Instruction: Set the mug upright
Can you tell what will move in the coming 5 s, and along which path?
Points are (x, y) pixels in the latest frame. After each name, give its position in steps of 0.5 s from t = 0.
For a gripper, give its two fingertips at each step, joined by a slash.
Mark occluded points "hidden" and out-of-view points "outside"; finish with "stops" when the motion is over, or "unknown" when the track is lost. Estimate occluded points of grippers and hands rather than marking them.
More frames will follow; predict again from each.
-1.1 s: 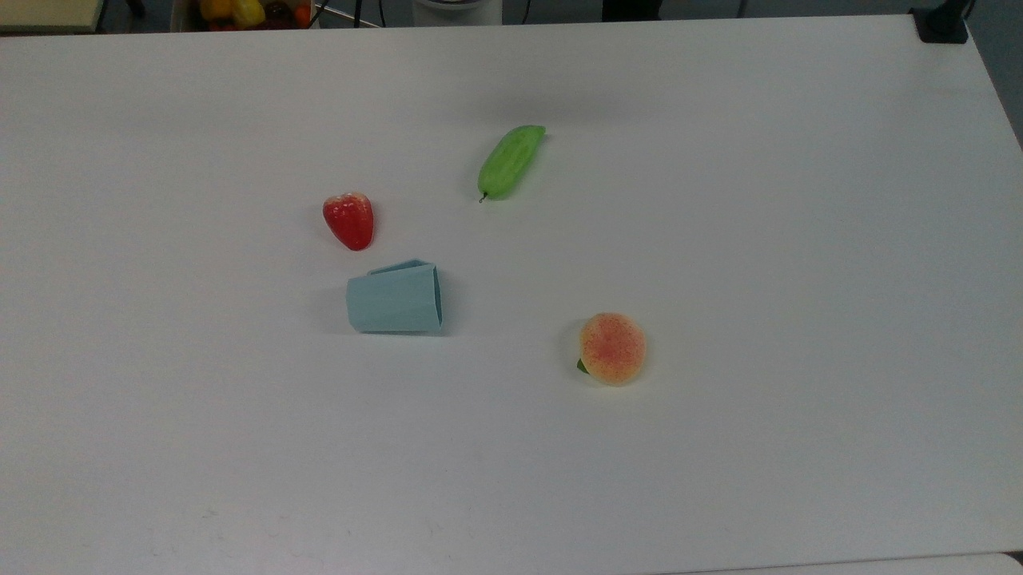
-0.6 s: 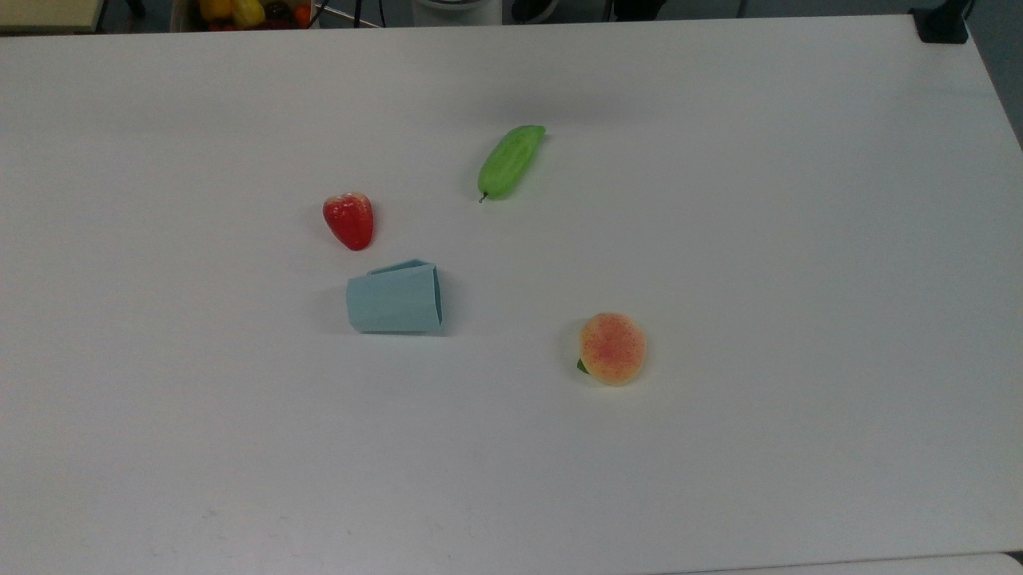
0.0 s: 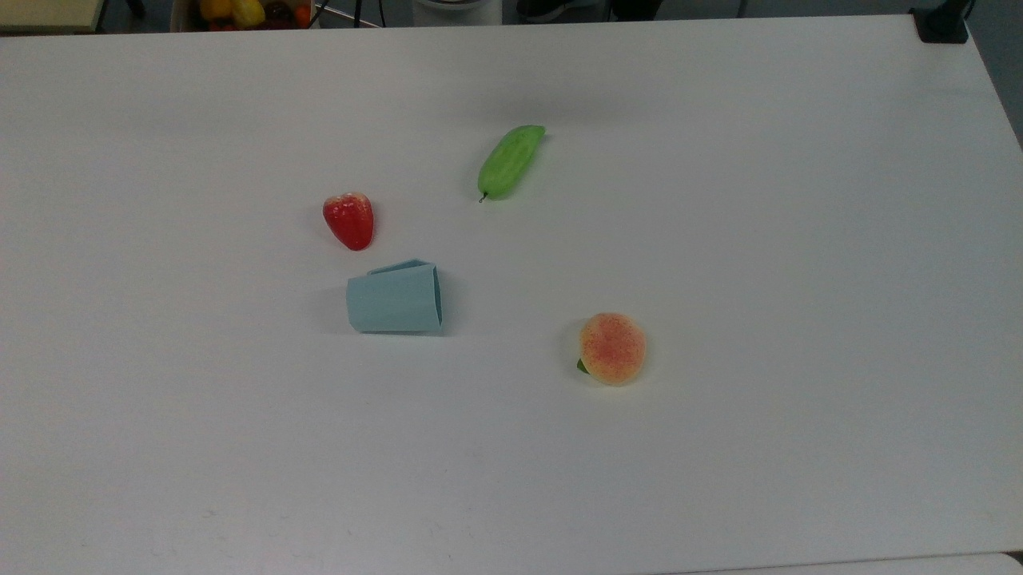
light blue hexagonal mug: (395, 299) (395, 299) (395, 299) (395, 299) (395, 299) (395, 299) (394, 299) (381, 299) (388, 288) (392, 252) (317, 238)
gripper: outside outside (382, 34)/(473, 31) (379, 135)/(466, 153) (406, 218)/(478, 252) (399, 259)/(463, 293) (380, 270)/(438, 304) (355, 273)/(396, 297) (365, 274)/(373, 279) (369, 238)/(372, 239) (276, 227)/(279, 228)

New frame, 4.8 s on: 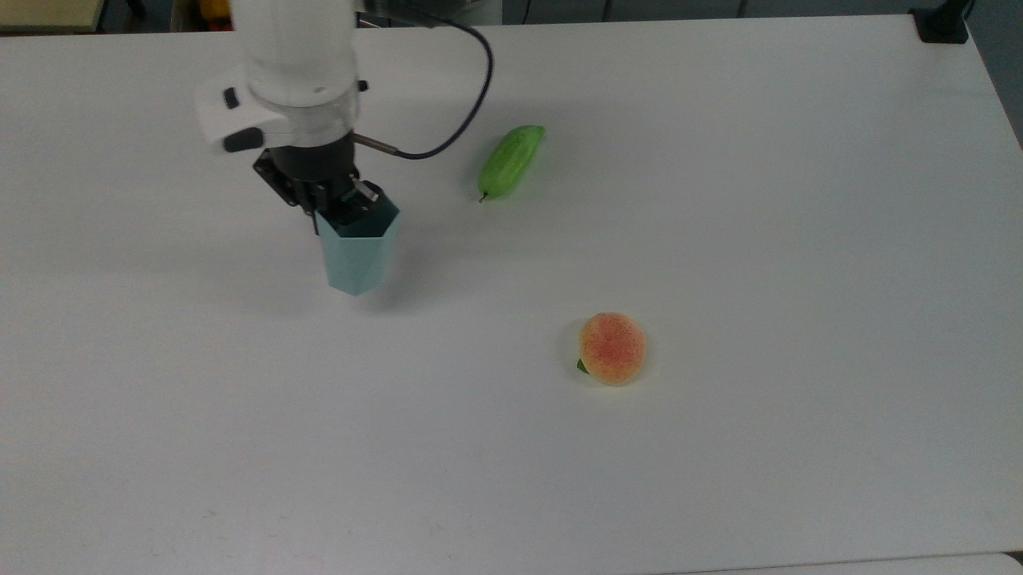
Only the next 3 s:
light blue hexagonal mug: (356, 240) (242, 235) (234, 240) (233, 252) stops
gripper: (321, 231)/(324, 232) (211, 229)/(214, 230) (204, 237)/(206, 238) (206, 239)/(222, 243) (183, 230)/(252, 244) (216, 74)/(294, 91) outside

